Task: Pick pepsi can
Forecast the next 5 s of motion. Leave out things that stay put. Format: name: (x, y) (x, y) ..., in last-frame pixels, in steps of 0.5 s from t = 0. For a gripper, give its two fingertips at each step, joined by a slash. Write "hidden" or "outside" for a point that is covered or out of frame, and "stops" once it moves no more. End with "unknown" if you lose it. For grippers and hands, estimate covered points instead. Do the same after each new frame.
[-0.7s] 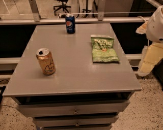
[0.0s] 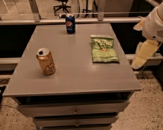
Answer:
robot gripper: (135, 68)/(133, 63) (118, 56)/(117, 52) (100, 45)/(101, 41) (94, 39)/(96, 35) (88, 33)/(90, 29) (80, 27)/(83, 23) (70, 26)/(74, 22) (66, 28)/(69, 24) (64, 27)/(68, 23) (64, 25)/(68, 22) (66, 24)/(69, 21)

